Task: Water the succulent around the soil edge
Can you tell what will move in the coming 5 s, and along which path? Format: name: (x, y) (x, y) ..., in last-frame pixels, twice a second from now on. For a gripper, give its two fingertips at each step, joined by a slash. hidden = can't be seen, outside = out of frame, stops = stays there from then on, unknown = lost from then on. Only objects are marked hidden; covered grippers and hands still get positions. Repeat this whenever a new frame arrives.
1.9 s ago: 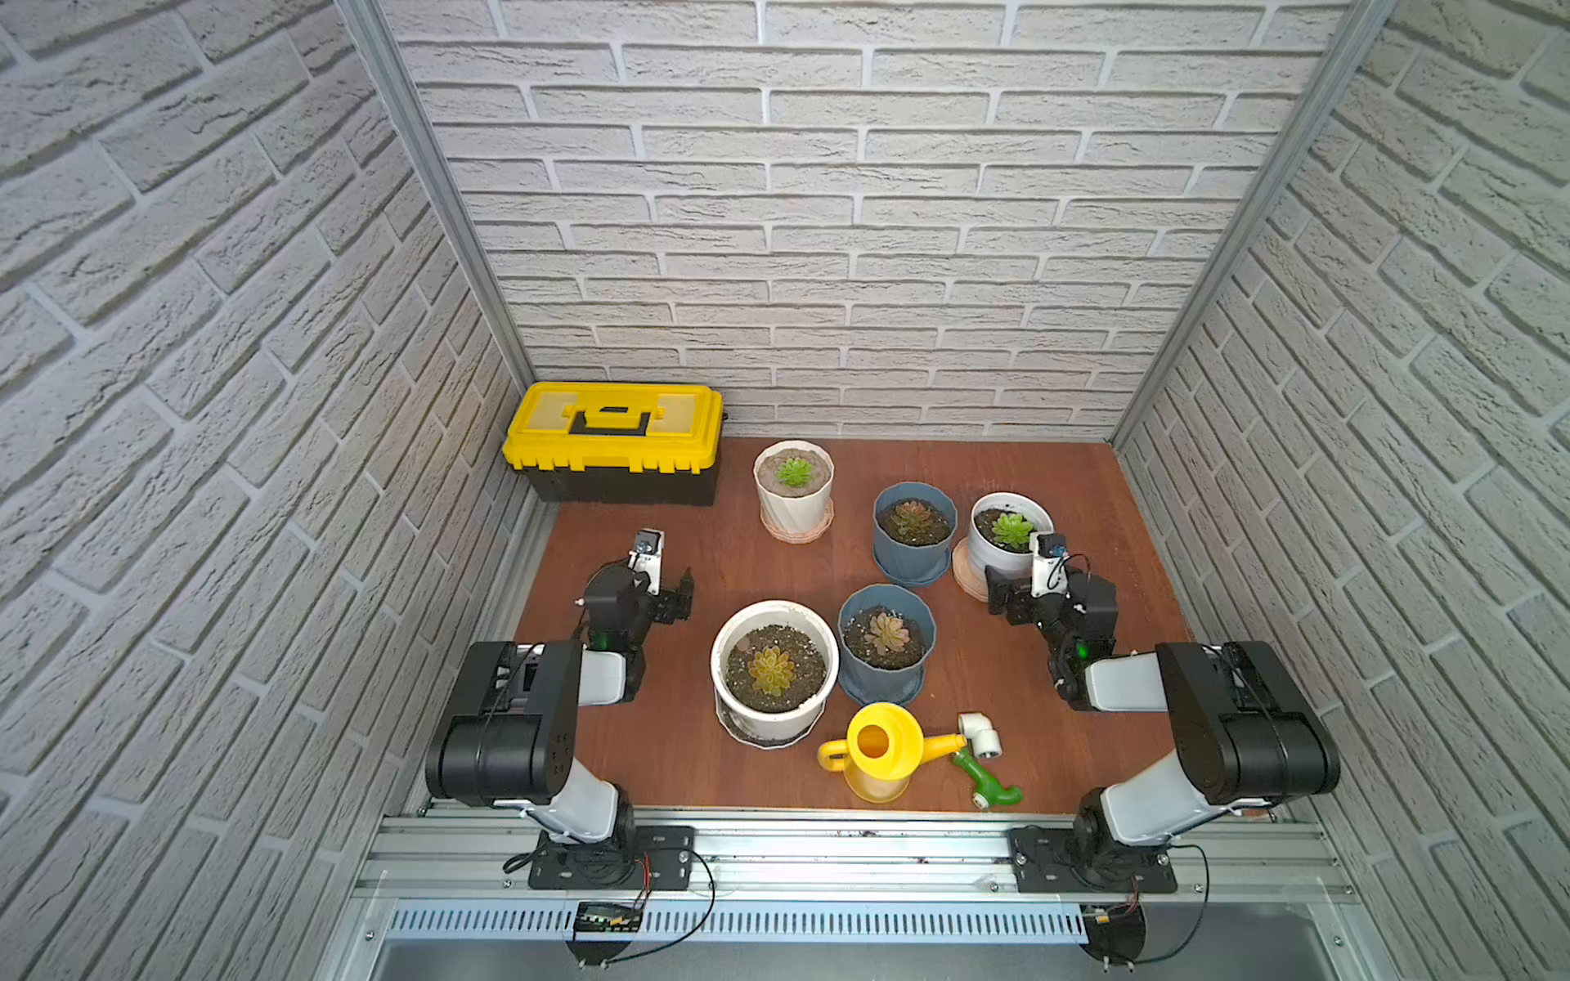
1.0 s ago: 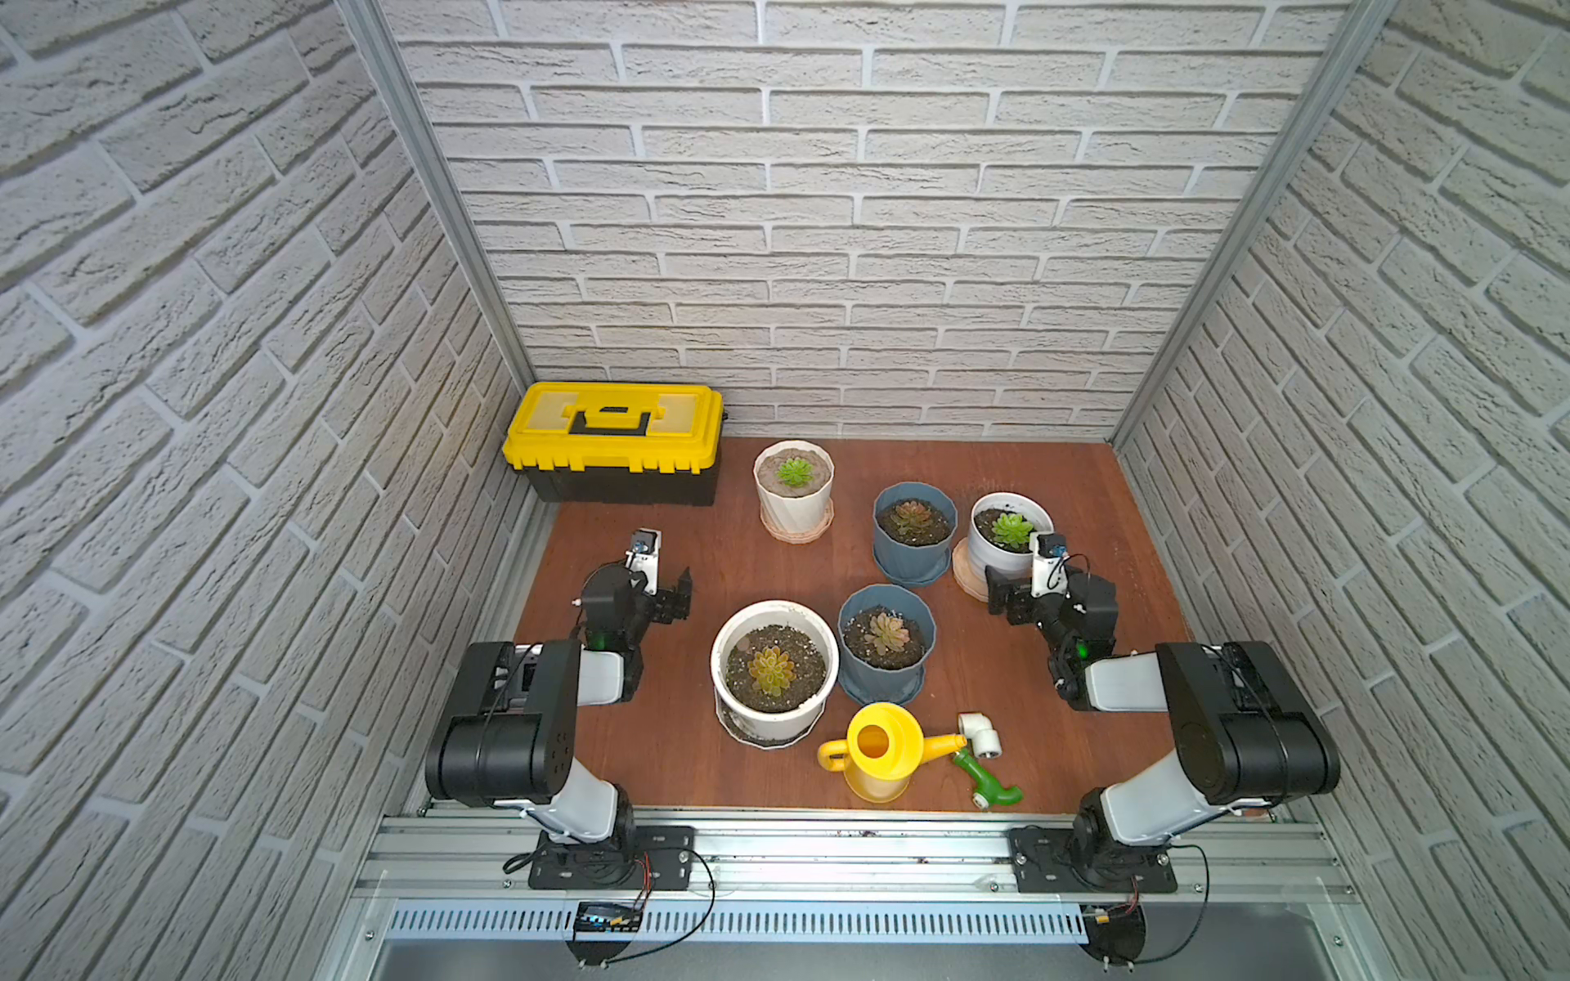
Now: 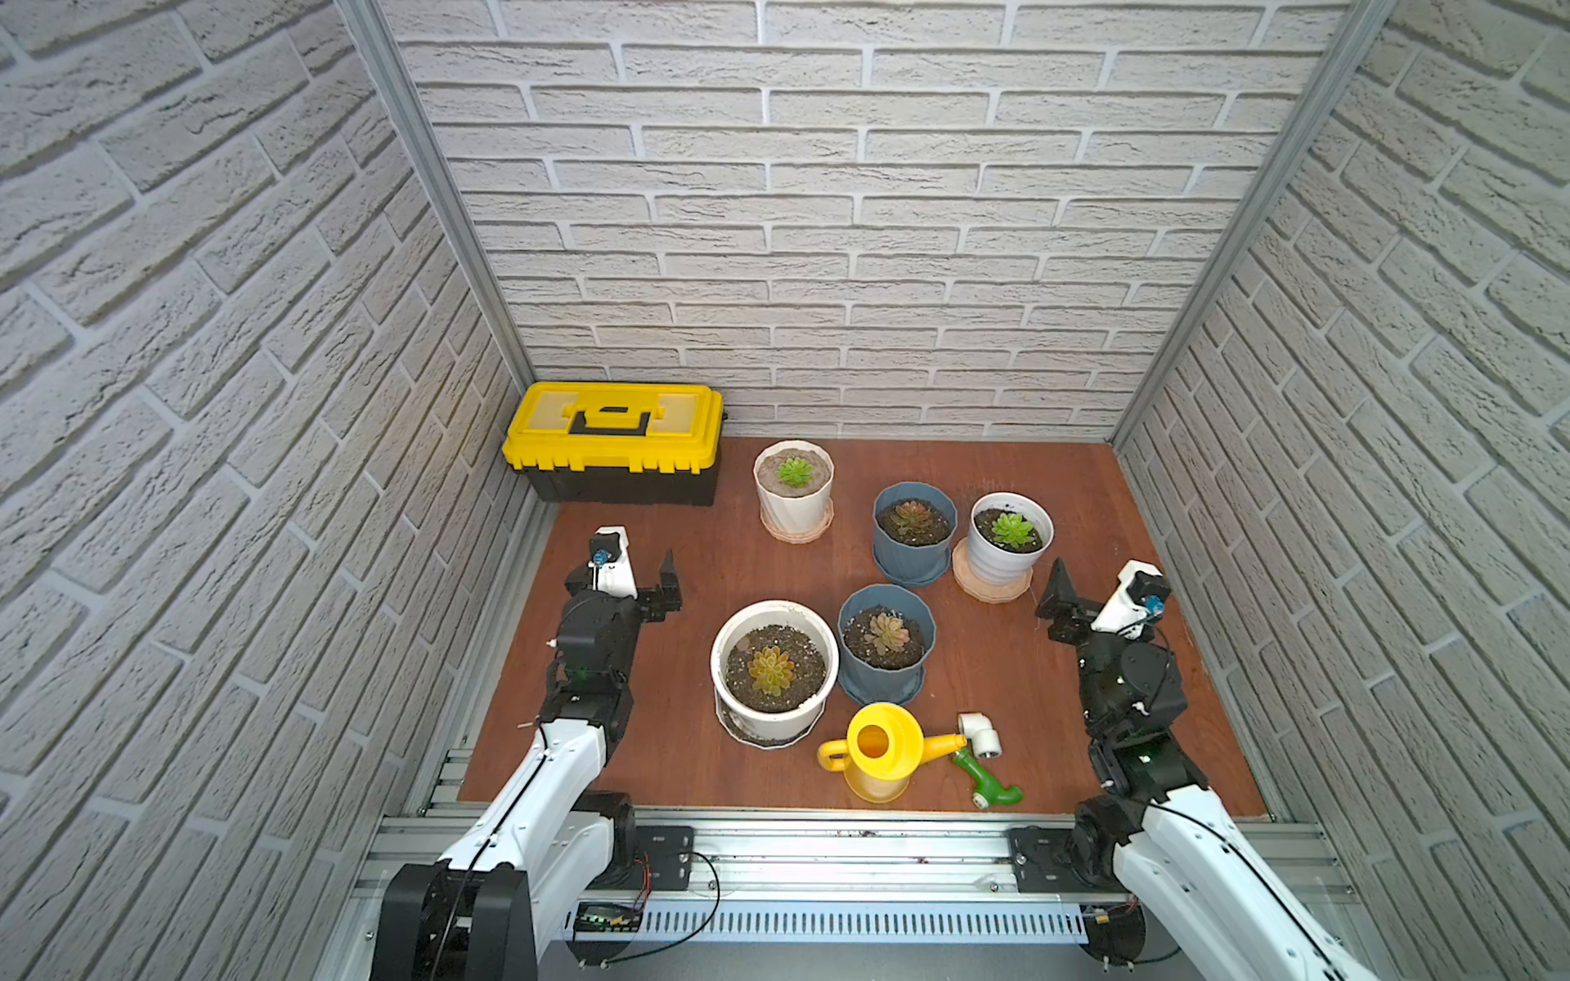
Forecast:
yellow watering can: (883, 750) (883, 750) (883, 750) (883, 749) (883, 739) (884, 733) (886, 732) (885, 731) (885, 726) (899, 702) (933, 675)
blue pot with pale succulent: (886, 645) (886, 645) (886, 645) (886, 645) (886, 645) (886, 645) (886, 645) (886, 645) (885, 641) (881, 622) (881, 611)
robot's left gripper: (604, 554)/(670, 552) (643, 560)/(696, 545) (734, 563)/(794, 581) (756, 576)/(814, 608) (752, 575)/(811, 608) (784, 594)/(837, 637) (804, 608)/(852, 660) (804, 607)/(852, 658) (807, 604)/(855, 656) stops
robot's right gripper: (1055, 561)/(1116, 576) (980, 621)/(1028, 620) (920, 722)/(960, 698) (889, 777)/(922, 729) (897, 775)/(939, 718) (949, 695)/(1005, 669) (941, 706)/(978, 702) (920, 699)/(950, 707) (911, 679)/(927, 684) (921, 647)/(936, 651) (953, 613)/(968, 615)

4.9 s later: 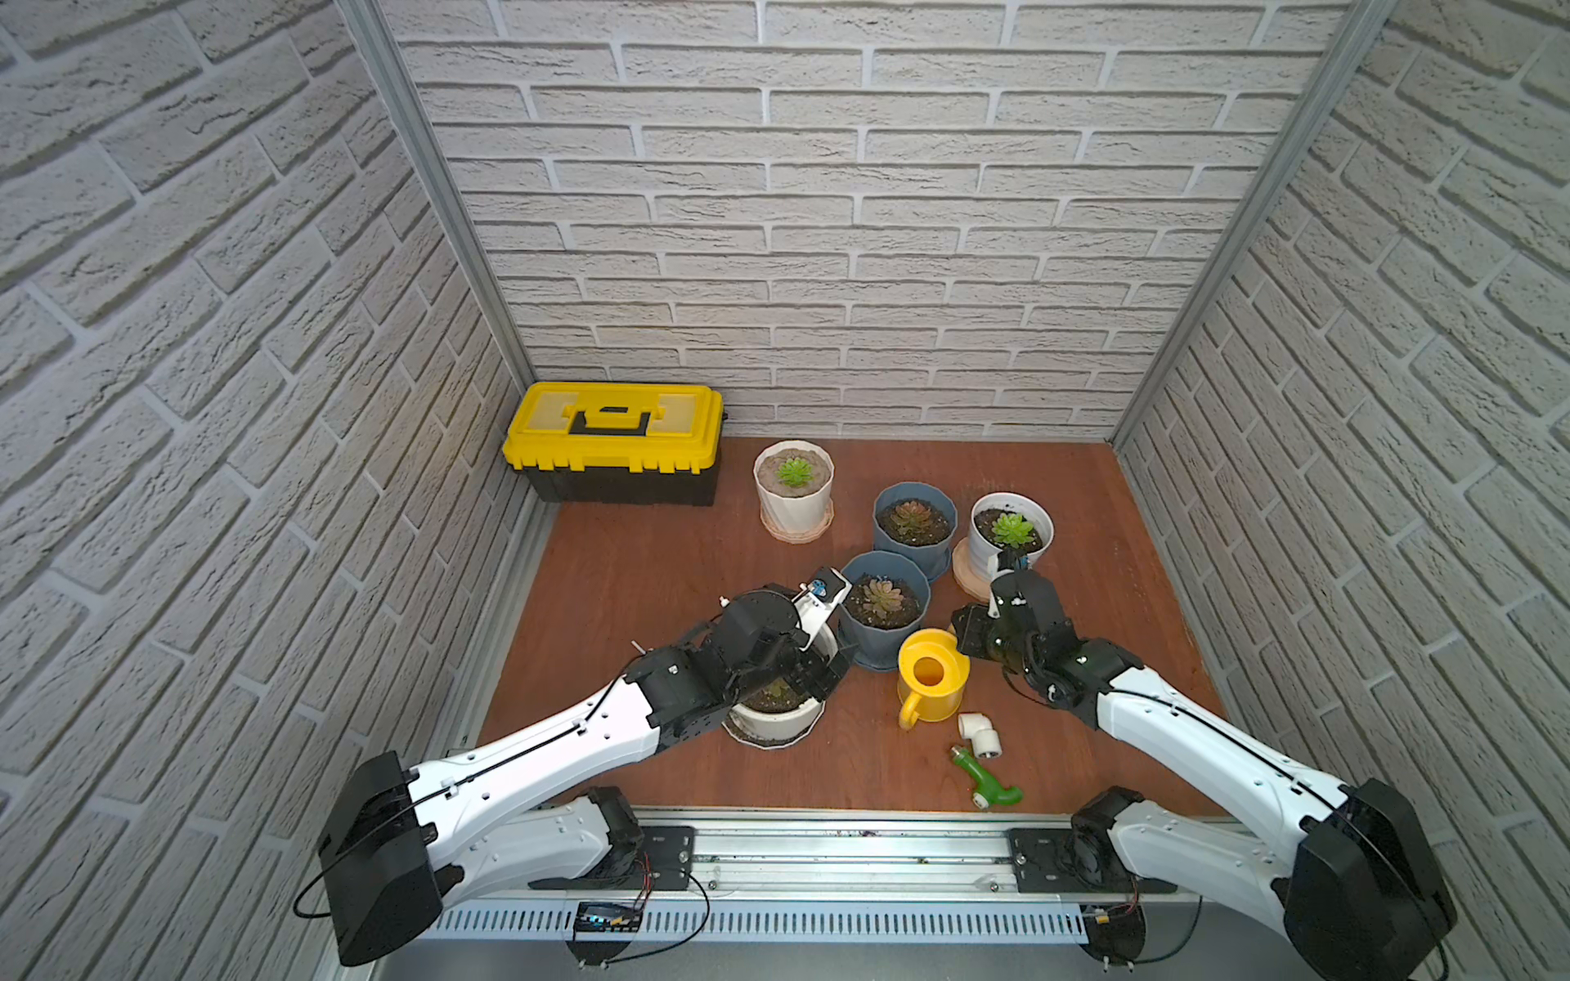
large white succulent pot: (773, 672) (775, 668) (778, 664) (780, 660) (784, 636) (788, 613) (790, 598) stops
robot's left gripper: (806, 599)/(856, 648) (708, 588)/(770, 607) (698, 642)/(740, 646) (727, 627)/(738, 628) (739, 575)/(751, 575) (701, 499)/(739, 496) (737, 469)/(768, 465) (753, 473)/(767, 472) (768, 483)/(776, 483) (768, 501)/(787, 501) (725, 490)/(761, 491)
robot's right gripper: (954, 617)/(969, 620) (956, 622)/(987, 621) (943, 618)/(977, 610) (924, 611)/(958, 602) (948, 536)/(983, 538) (1057, 532)/(1092, 550) (1079, 541)/(1103, 566) (1039, 561)/(1049, 582) (1016, 550)/(1024, 569) (1008, 547)/(1017, 566) (1029, 548)/(1048, 566)

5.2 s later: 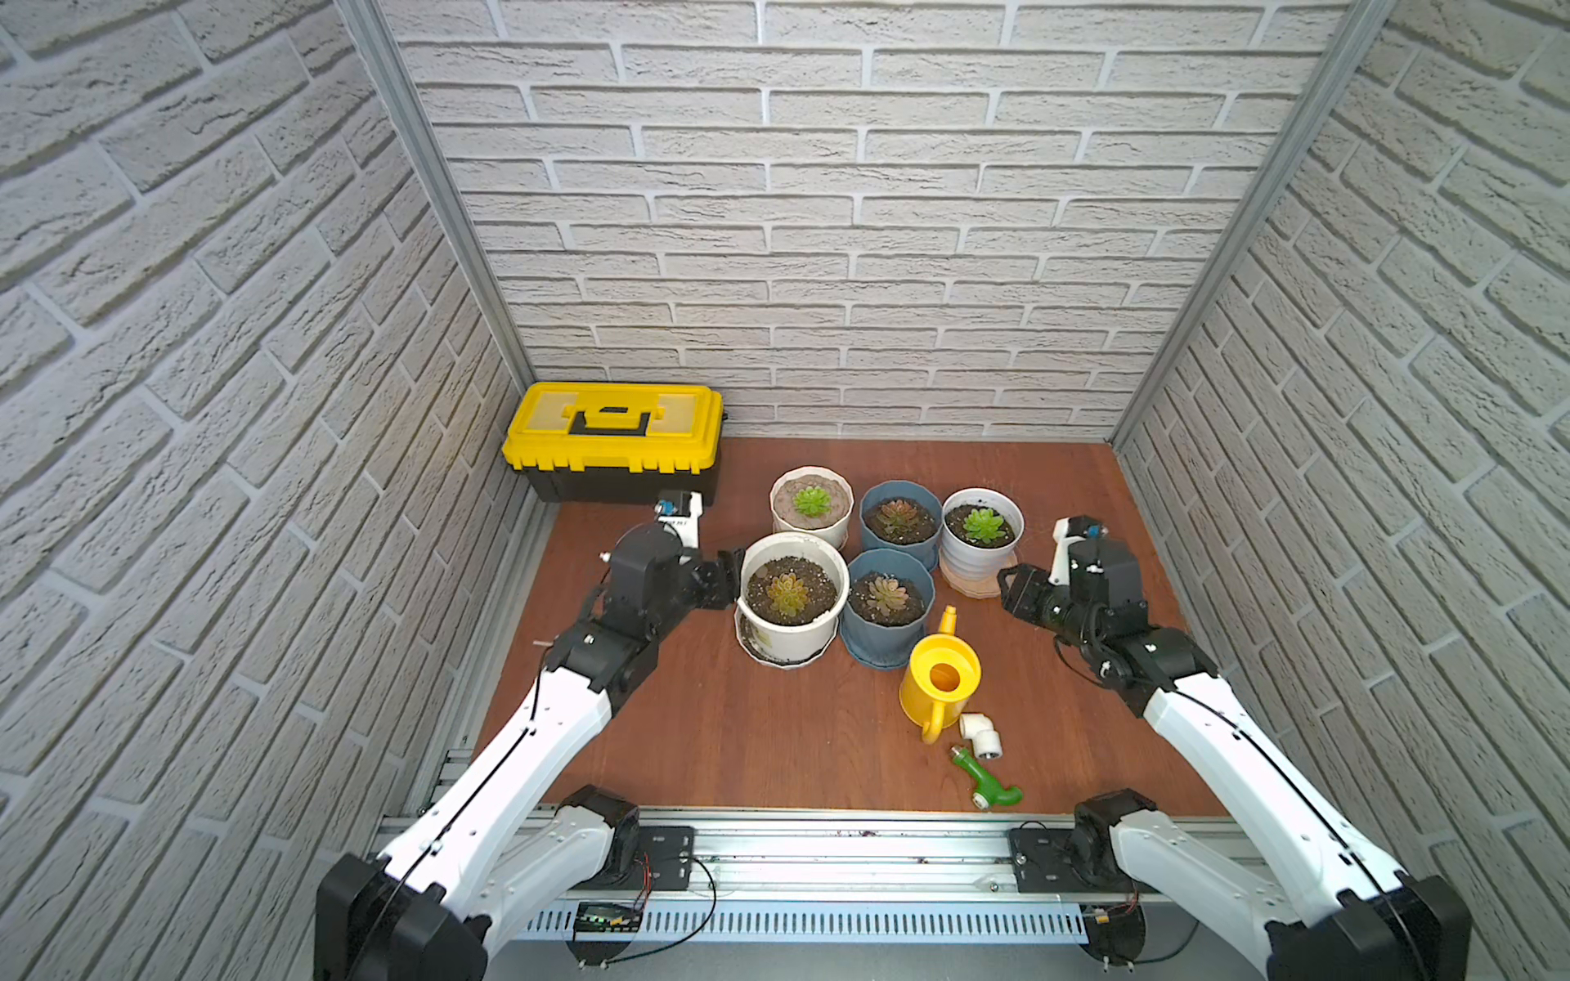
yellow watering can: (939, 679) (939, 679) (941, 678) (948, 674) (960, 663) (964, 635) (862, 671) (843, 659) (867, 652) (876, 645) (910, 641)
robot's left gripper: (698, 548)/(742, 550) (686, 598)/(744, 598) (683, 596)/(741, 596) (682, 596)/(741, 596) (683, 597)/(741, 596) (693, 593)/(750, 595) (732, 543)/(789, 557) (761, 571)/(821, 591) (778, 571)/(837, 590) (778, 570)/(836, 589) (737, 546)/(802, 574)
robot's right gripper: (1001, 574)/(1029, 584) (958, 677)/(991, 671) (928, 723)/(961, 718) (956, 709)/(980, 709) (962, 706)/(972, 706) (976, 678)/(988, 674) (902, 708)/(909, 695) (884, 690)/(890, 675) (903, 667)/(910, 652) (907, 660)/(914, 646) (936, 660)/(945, 646)

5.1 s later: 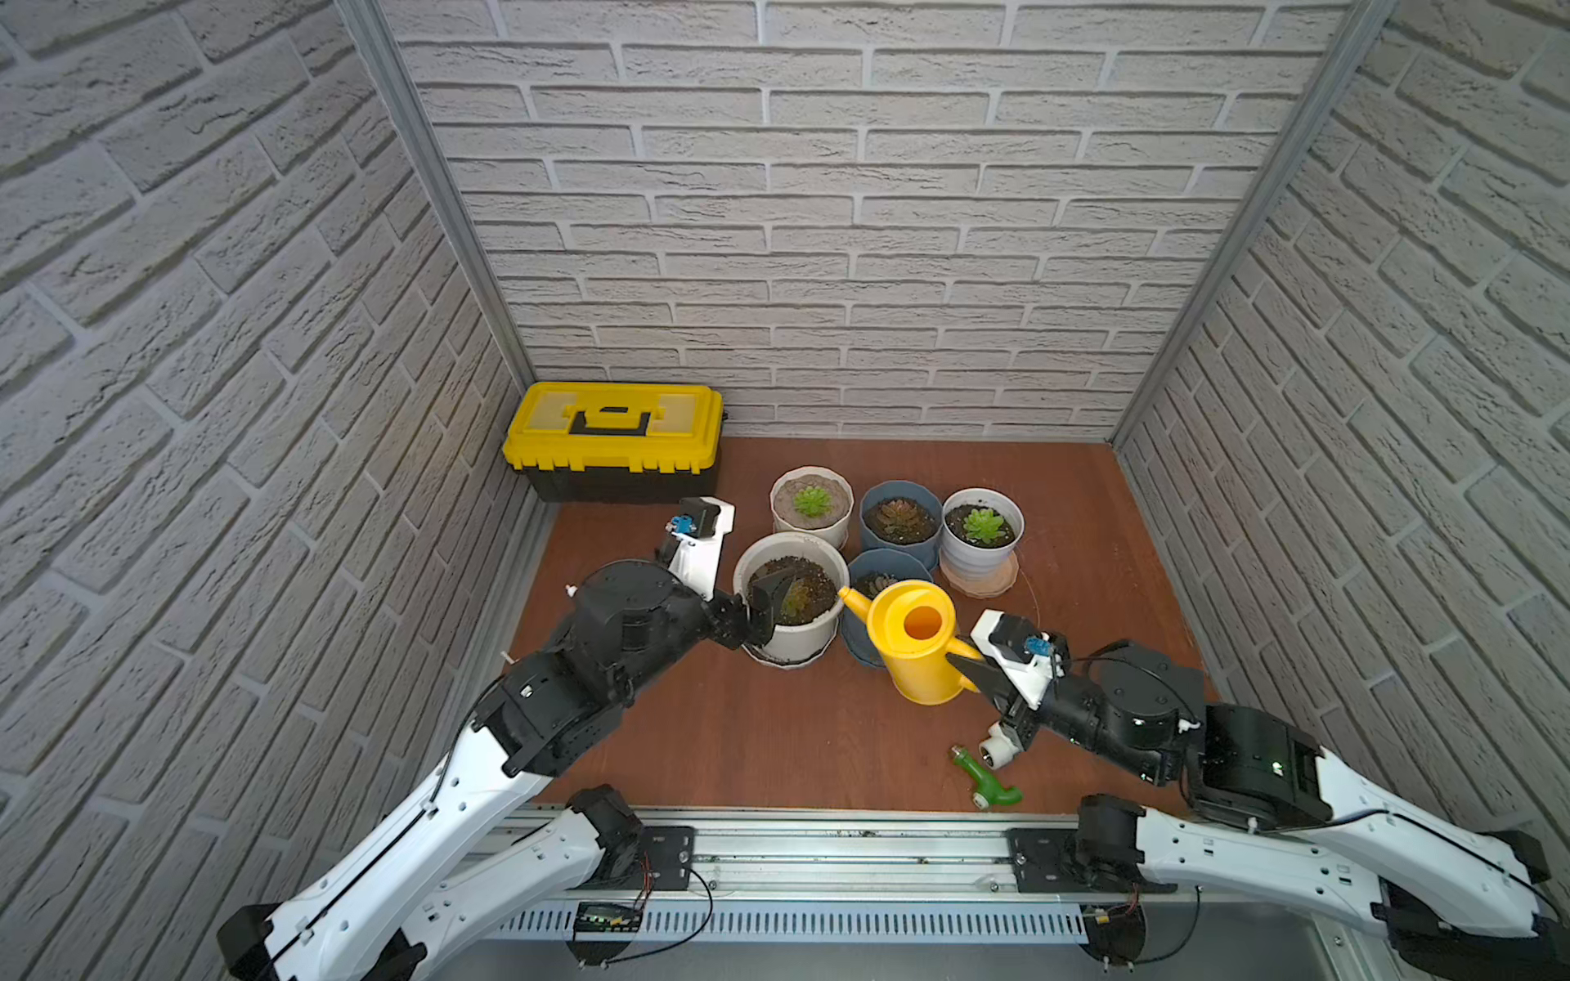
yellow watering can: (915, 640) (961, 618) (941, 630) (916, 625) (902, 600) (901, 586) (911, 581) (922, 579) (936, 584) (949, 592) (960, 604)
robot's left gripper: (726, 544)/(792, 573) (691, 576)/(758, 612) (670, 598)/(737, 635) (661, 603)/(728, 640) (656, 606)/(724, 639) (658, 609)/(724, 643) (658, 609)/(724, 642) (658, 609)/(724, 642) (672, 614)/(735, 649) stops
robot's right gripper: (948, 655)/(957, 641) (987, 623)/(997, 611) (952, 620)/(961, 608) (920, 610)/(928, 598) (895, 580)/(903, 569) (891, 567)/(899, 556) (901, 561)/(910, 550) (912, 560)/(920, 548) (922, 561)/(930, 550) (937, 572)/(945, 561) (952, 583)/(961, 572)

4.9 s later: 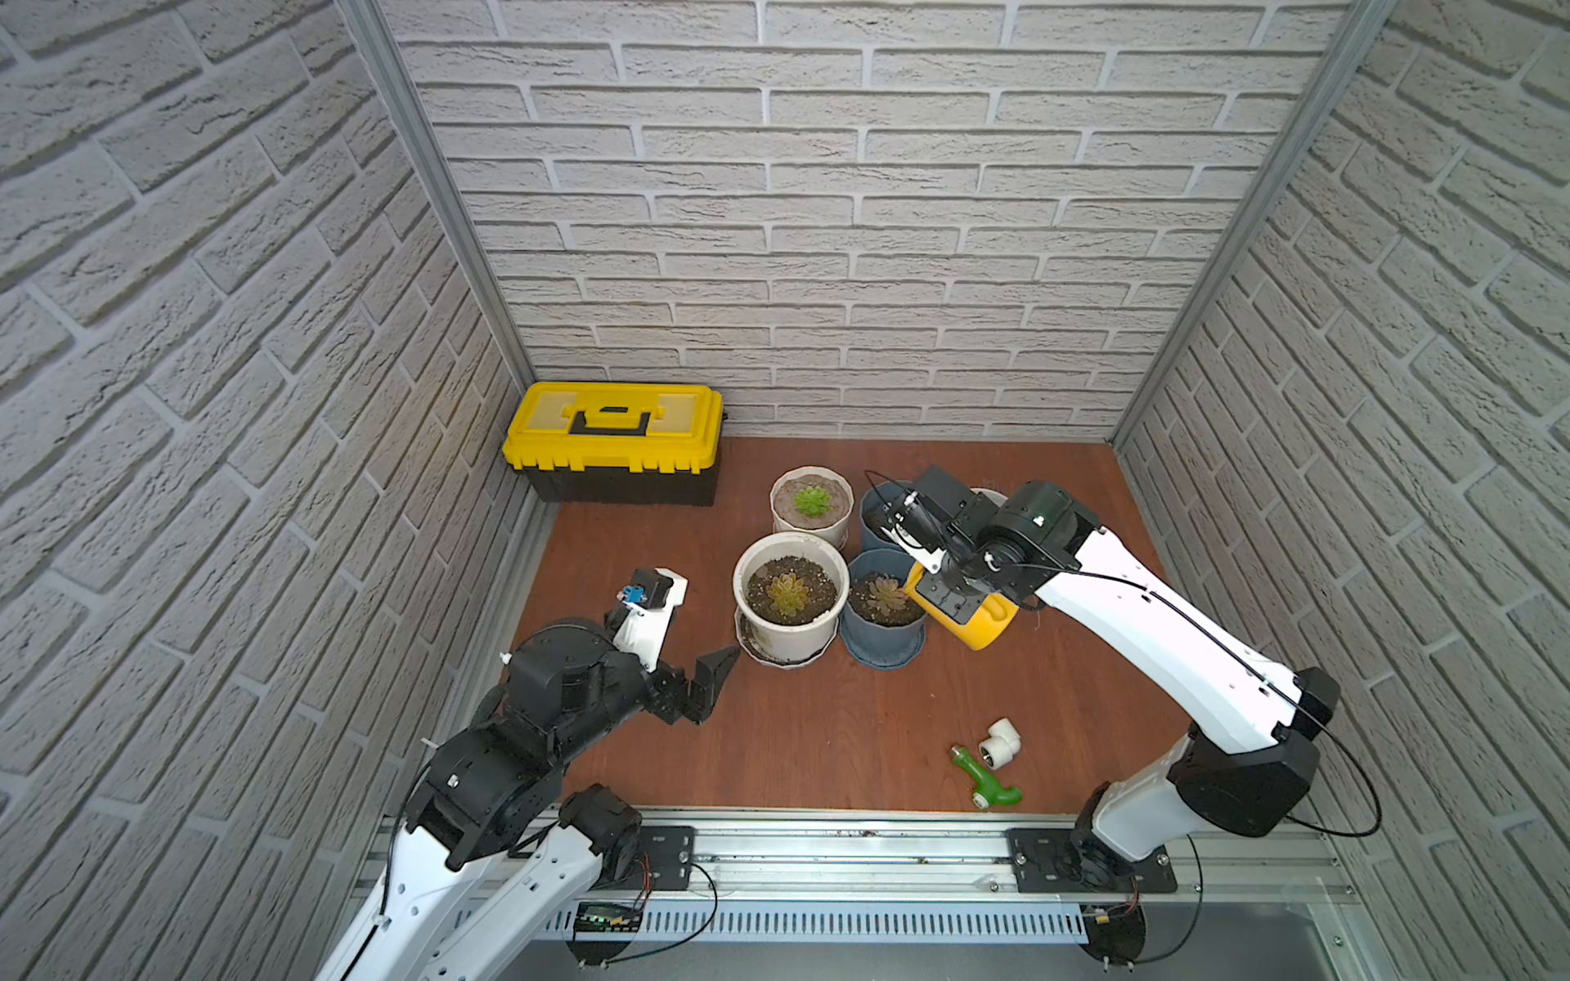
yellow watering can: (959, 601) (964, 618) (962, 633) (936, 635) (909, 628) (894, 612) (904, 610) (957, 611) (986, 598) (1003, 584) (1008, 537)
robot's left gripper: (678, 613)/(739, 649) (677, 612)/(738, 647) (677, 612)/(738, 647) (677, 613)/(738, 647) (677, 613)/(738, 647) (677, 613)/(738, 648) (677, 613)/(738, 648) (683, 614)/(743, 650) (697, 597)/(756, 625) (747, 529)/(805, 550) (780, 519)/(832, 549)
robot's right gripper: (949, 580)/(958, 568) (955, 596)/(964, 585) (952, 613)/(961, 601) (930, 618)/(938, 606) (903, 608)/(911, 596) (883, 590)/(891, 578) (903, 595)/(912, 584) (981, 622)/(993, 613) (1014, 621)/(1026, 612) (1027, 605)/(1040, 598) (1026, 548)/(1041, 542)

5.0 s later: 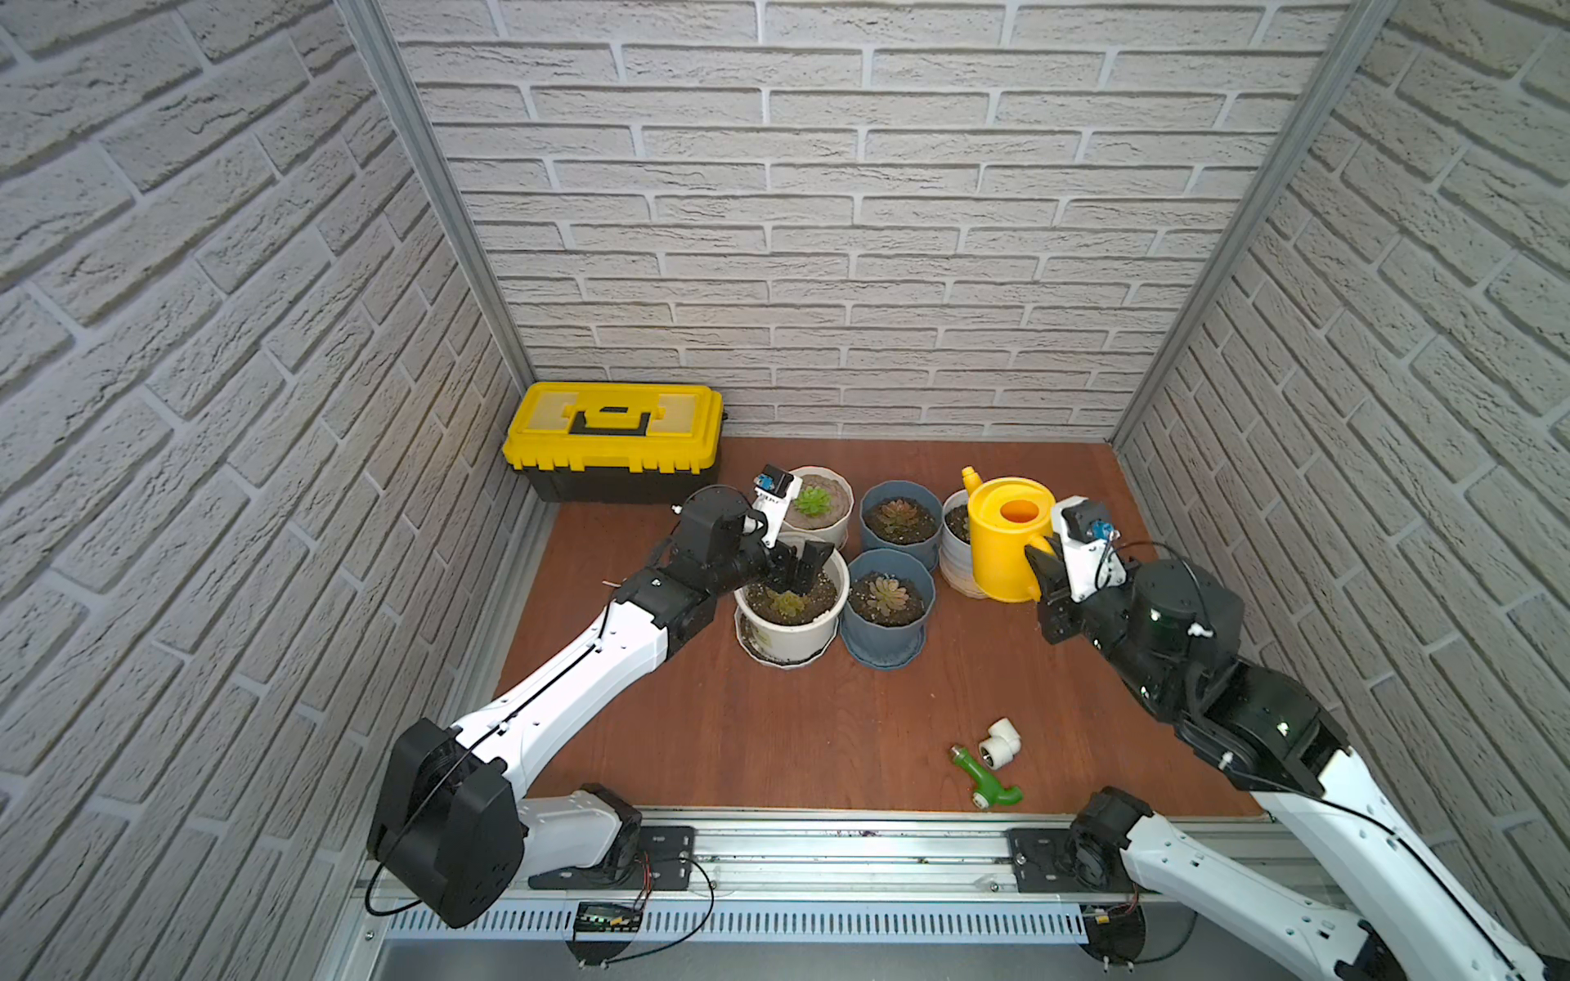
yellow watering can: (1008, 537) (1001, 514) (999, 531) (989, 534) (985, 521) (987, 514) (995, 508) (1003, 507) (1015, 508) (1027, 518) (1038, 525)
robot's left gripper: (780, 519)/(832, 549) (788, 518)/(837, 553) (809, 538)/(857, 580) (817, 545)/(864, 589) stops
robot's right gripper: (1026, 548)/(1041, 542) (1014, 499)/(1027, 495) (1009, 512)/(1021, 508) (996, 513)/(1007, 509) (989, 496)/(1000, 492) (990, 489)/(1002, 485) (998, 484)/(1010, 480) (1006, 484)/(1018, 480) (1020, 484)/(1032, 480) (1028, 494)/(1041, 490) (1038, 503)/(1050, 500)

